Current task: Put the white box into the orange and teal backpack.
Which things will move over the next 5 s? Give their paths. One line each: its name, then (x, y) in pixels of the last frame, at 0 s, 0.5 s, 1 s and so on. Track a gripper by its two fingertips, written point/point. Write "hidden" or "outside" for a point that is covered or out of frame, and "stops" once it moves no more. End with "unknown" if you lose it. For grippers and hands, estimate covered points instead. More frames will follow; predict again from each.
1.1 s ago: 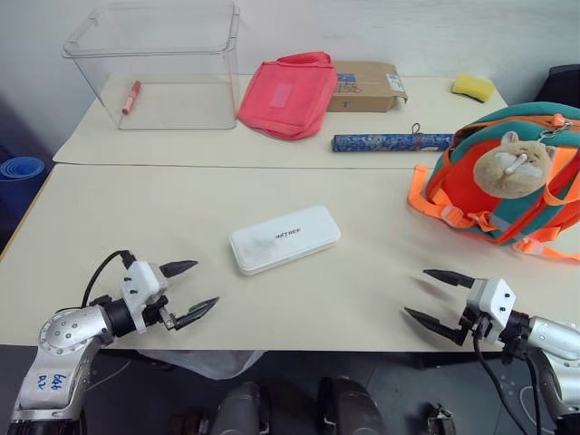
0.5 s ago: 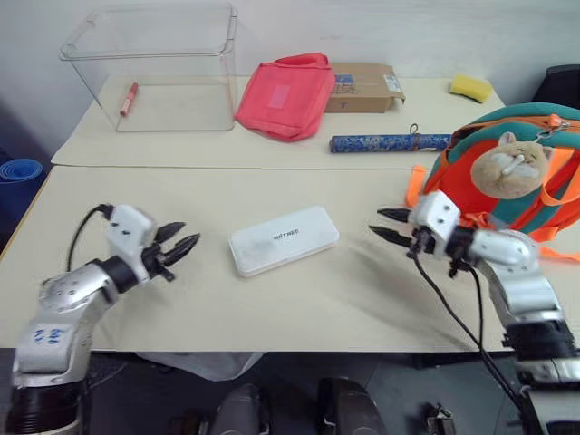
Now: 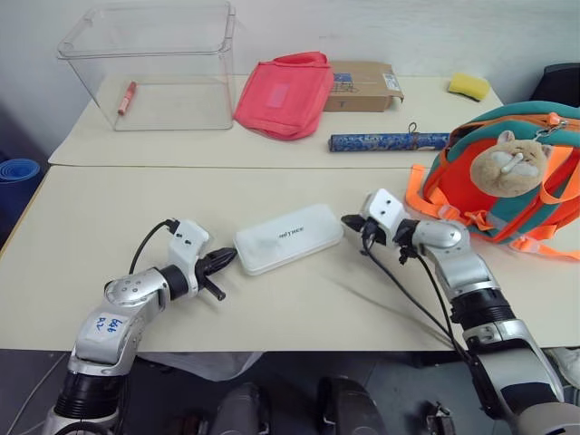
white box: (289, 238) (308, 263) (319, 268) (321, 267) (314, 258) (306, 249) (306, 256) (294, 255) (242, 222) (272, 193) (351, 200)
orange and teal backpack: (517, 176) (517, 176) (517, 176) (517, 176) (517, 176) (517, 176) (513, 174) (504, 173) (443, 218) (414, 241) (421, 236)
tan plush hamster keychain: (513, 169) (513, 169) (513, 169) (513, 169) (513, 169) (513, 169) (499, 163) (462, 150) (378, 203) (366, 251) (380, 251)
left gripper: (236, 249)/(237, 252) (250, 256)/(251, 259) (256, 260)/(265, 256) (259, 259)/(275, 249) (270, 258)/(281, 250) (281, 257)/(288, 252) (278, 266)/(284, 263) (266, 268)/(272, 265) (223, 241)/(227, 236) (244, 217)/(249, 212) (322, 212)/(325, 216)
right gripper: (342, 217)/(341, 219) (366, 266)/(366, 270) (380, 270)/(380, 273) (399, 267)/(395, 271) (454, 268)/(435, 279) (509, 270)/(476, 287) (519, 242)/(489, 255) (451, 199)/(442, 203) (395, 270)/(389, 274) (398, 305)/(393, 309) (408, 294)/(404, 298)

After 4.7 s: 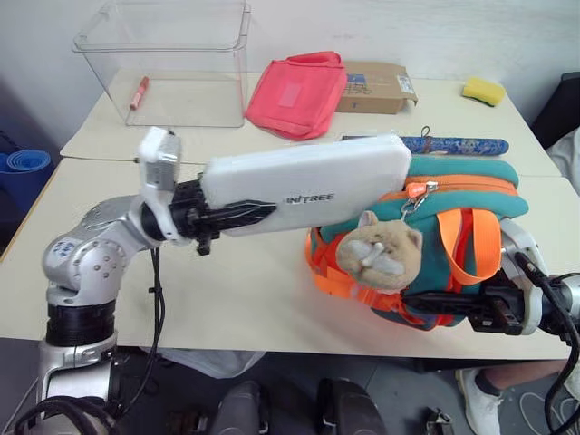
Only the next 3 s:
white box: (306, 185) (381, 210) hidden hidden hidden hidden hidden
orange and teal backpack: (417, 237) (424, 236) (418, 221) (417, 209) (418, 212) (417, 216) (408, 230)
tan plush hamster keychain: (379, 255) (381, 249) (363, 236) (358, 208) (367, 201) (288, 159) (295, 236)
left gripper: (272, 211)/(277, 207) (355, 213)/(357, 223) (370, 194)/(368, 220) (334, 200)/(336, 246) (349, 193)/(355, 228) (277, 158)/(281, 170) (285, 233)/(286, 245)
right gripper: (406, 296)/(401, 300) (410, 293)/(405, 296) (388, 268)/(383, 271) (377, 250)/(372, 253) (377, 258)/(373, 261) (391, 263)/(386, 266) (391, 266)/(386, 269)

